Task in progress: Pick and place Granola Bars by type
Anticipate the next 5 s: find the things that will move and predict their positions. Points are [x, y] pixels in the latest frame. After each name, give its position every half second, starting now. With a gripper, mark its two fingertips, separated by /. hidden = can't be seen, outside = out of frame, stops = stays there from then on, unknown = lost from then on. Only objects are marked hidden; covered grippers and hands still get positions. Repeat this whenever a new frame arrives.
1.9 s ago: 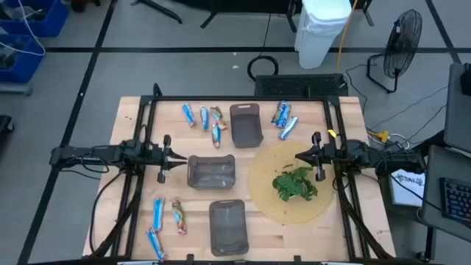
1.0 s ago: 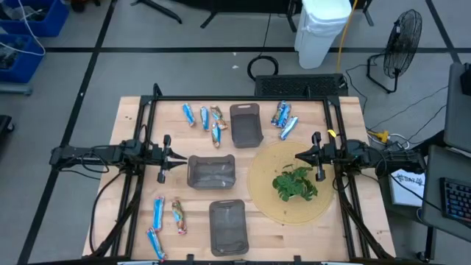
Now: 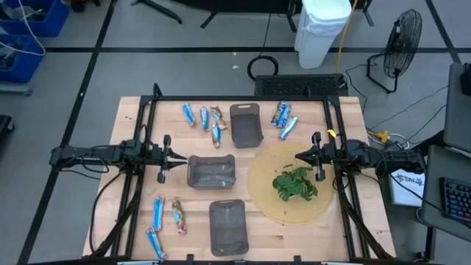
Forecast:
robot's left gripper: [188, 159]/[187, 163] [188, 159]/[187, 163] [188, 159]/[187, 163] [188, 159]/[187, 163] [188, 159]/[187, 163] [187, 159]/[187, 162] [187, 146]/[187, 149] [173, 118]/[175, 120] [183, 113]/[190, 116] [186, 109]/[198, 112] [182, 116]/[193, 117]

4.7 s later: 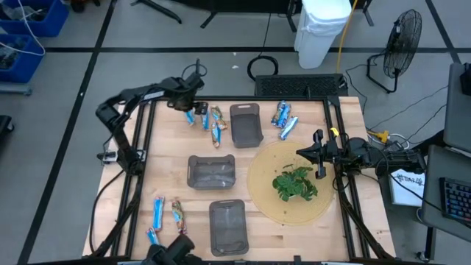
blue granola bar: [188, 114] [188, 114] [188, 114] [188, 113] [188, 111] [191, 110] [198, 92] [206, 103] [210, 128] [210, 154] [212, 161]
robot's left gripper: [186, 111]/[197, 114] [182, 116]/[193, 116] [185, 119]/[193, 119] [188, 117]/[192, 118] [187, 116]/[191, 117] [190, 116]/[190, 116] [195, 102]/[195, 102] [207, 108]/[207, 108] [211, 136]/[211, 137] [209, 161]/[209, 161] [209, 165]/[209, 166]

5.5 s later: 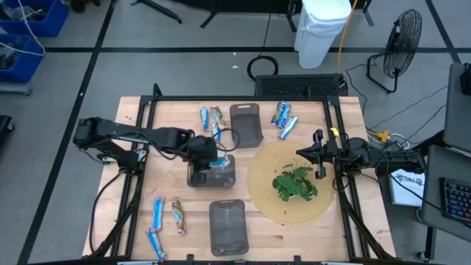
blue granola bar: [214, 163] [214, 165] [213, 166] [213, 167] [214, 170] stops
robot's left gripper: [210, 166]/[210, 166] [208, 167]/[208, 168] [207, 168]/[207, 169] [208, 169]/[208, 169] [209, 167]/[209, 171] [215, 145]/[216, 146] [210, 108]/[210, 108] [197, 107]/[198, 107] [194, 117]/[200, 118] [201, 123]/[206, 125] [205, 123]/[210, 124]

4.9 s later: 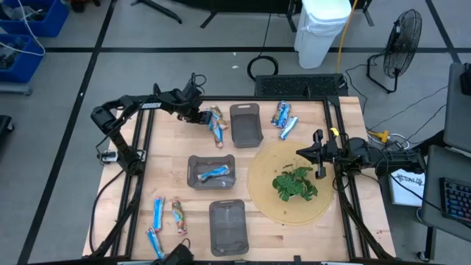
blue granola bar: [210, 119] [210, 120] [210, 121] [210, 121] [209, 121] [205, 121] [208, 152] [205, 166] [204, 171] stops
robot's left gripper: [203, 123]/[209, 123] [208, 124]/[213, 125] [205, 125]/[211, 126] [206, 127]/[211, 128] [210, 127]/[210, 127] [206, 126]/[206, 127] [204, 159]/[203, 160] [198, 172]/[197, 173] [197, 177]/[197, 178] [200, 174]/[199, 179] [210, 158]/[210, 163]

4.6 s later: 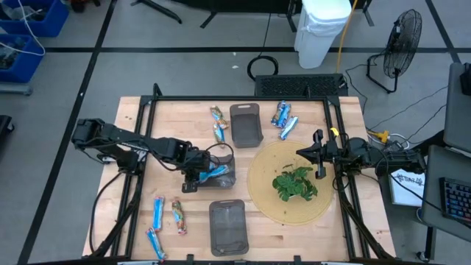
robot's left gripper: [200, 174]/[199, 178] [215, 148]/[215, 154] [211, 105]/[214, 109] [210, 105]/[216, 110] [217, 111]/[224, 115] [211, 110]/[217, 114] [210, 106]/[217, 109] [210, 111]/[217, 114] [213, 120]/[218, 125] [218, 122]/[218, 122] [223, 118]/[223, 118]

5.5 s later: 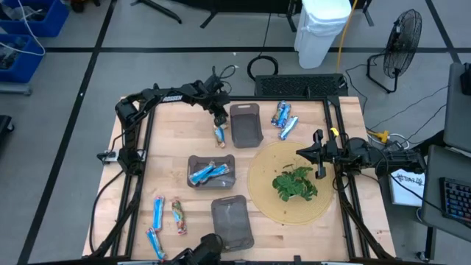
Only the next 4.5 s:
brown and blue granola bar: [219, 118] [219, 118] [219, 118] [219, 118] [219, 118] [218, 119] [210, 124] [203, 127] stops
brown and blue granola bar: [219, 135] [219, 135] [219, 135] [219, 135] [219, 136] [218, 137] [209, 141] [203, 144] stops
robot's left gripper: [228, 115]/[228, 115] [224, 107]/[224, 107] [220, 115]/[220, 115] [219, 118]/[219, 118] [220, 114]/[220, 114] [223, 123]/[223, 123] [209, 128]/[209, 128] [203, 121]/[204, 121] [186, 119]/[194, 122] [193, 120]/[202, 121]

